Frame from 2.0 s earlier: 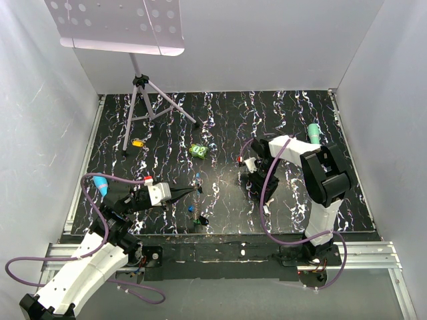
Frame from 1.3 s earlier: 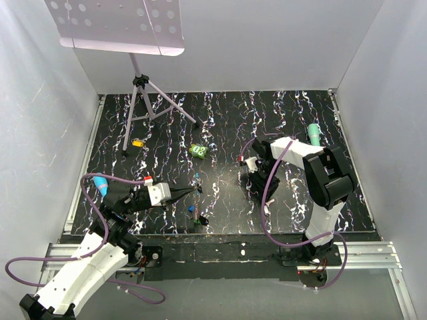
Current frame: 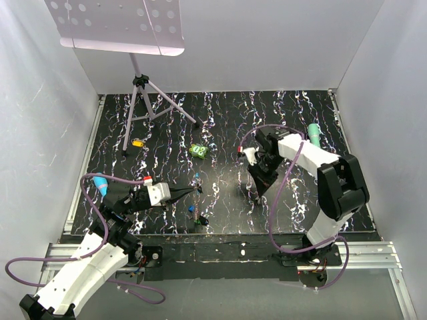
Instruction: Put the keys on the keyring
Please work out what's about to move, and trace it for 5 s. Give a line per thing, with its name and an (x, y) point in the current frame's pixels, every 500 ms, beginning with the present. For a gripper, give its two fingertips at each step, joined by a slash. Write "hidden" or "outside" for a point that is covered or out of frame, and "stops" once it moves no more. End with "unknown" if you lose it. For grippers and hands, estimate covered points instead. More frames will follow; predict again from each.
key with black tag: (258, 200) (247, 167) (236, 169) (228, 181) (227, 189) (223, 193) (241, 198) (259, 202) (272, 205) (269, 202) (269, 202)
robot's left gripper: (194, 186)/(194, 188) (196, 181)/(197, 182) (198, 177)/(198, 179) (198, 178)/(198, 179) (197, 178)/(198, 180) (198, 179)/(199, 181) (199, 180)/(199, 182) (195, 179)/(195, 181) stops
robot's right gripper: (260, 195)/(260, 195) (242, 145)/(242, 145) (233, 165)/(233, 165) (228, 177)/(228, 177) (226, 185)/(226, 185) (223, 189)/(223, 189) (224, 181)/(224, 181) (269, 197)/(269, 197) (268, 200)/(268, 200) (264, 198)/(264, 198) (264, 199)/(264, 199)

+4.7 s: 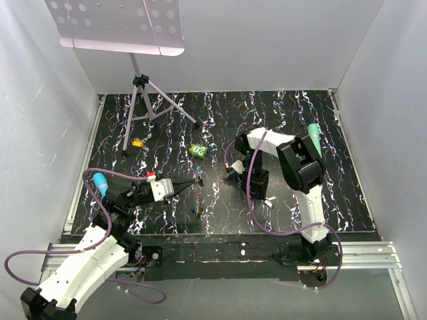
robot's right gripper: (264, 198)/(264, 198) (263, 198)/(263, 198) (261, 199)/(263, 196) (259, 192)/(262, 189) (256, 183)/(261, 180) (259, 189)/(265, 189) (264, 189)/(269, 190) (264, 192)/(268, 194) stops

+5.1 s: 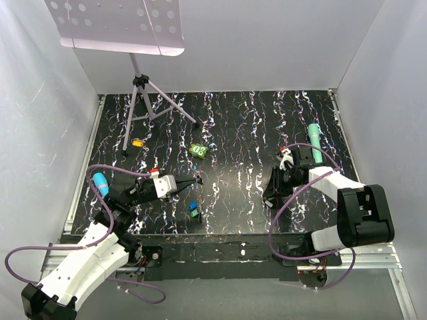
key with black tag: (269, 202) (269, 202) (269, 202) (269, 202) (269, 202) (269, 202) (269, 202) (269, 202) (267, 201) (265, 200) (262, 193)
robot's right gripper: (264, 195)/(267, 196) (263, 188)/(267, 189) (266, 184)/(271, 184) (263, 195)/(267, 195) (263, 197)/(268, 198) (263, 199)/(267, 199) (263, 199)/(266, 199) (262, 199)/(265, 199) (263, 199)/(264, 199) (264, 200)/(264, 200) (260, 193)/(260, 193)

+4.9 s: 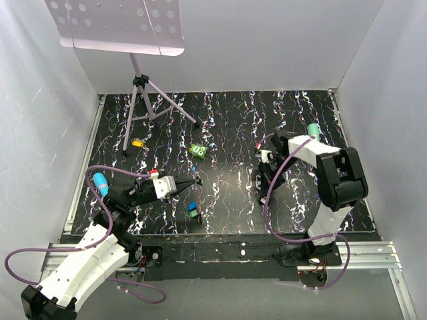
key with black tag: (264, 199) (255, 170) (240, 176) (230, 187) (220, 196) (218, 196) (214, 188) (213, 183) (212, 183) stops
robot's right gripper: (261, 196)/(261, 196) (256, 163)/(256, 163) (241, 171)/(241, 171) (227, 191)/(227, 191) (221, 194)/(221, 194) (218, 193)/(218, 193) (213, 184)/(213, 184) (212, 179)/(212, 179) (212, 180)/(212, 180) stops

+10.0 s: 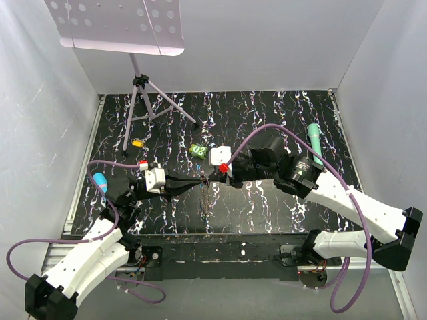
key with black tag: (207, 182) (208, 183) (209, 184) (209, 186) (209, 191) (208, 189) (208, 187) stops

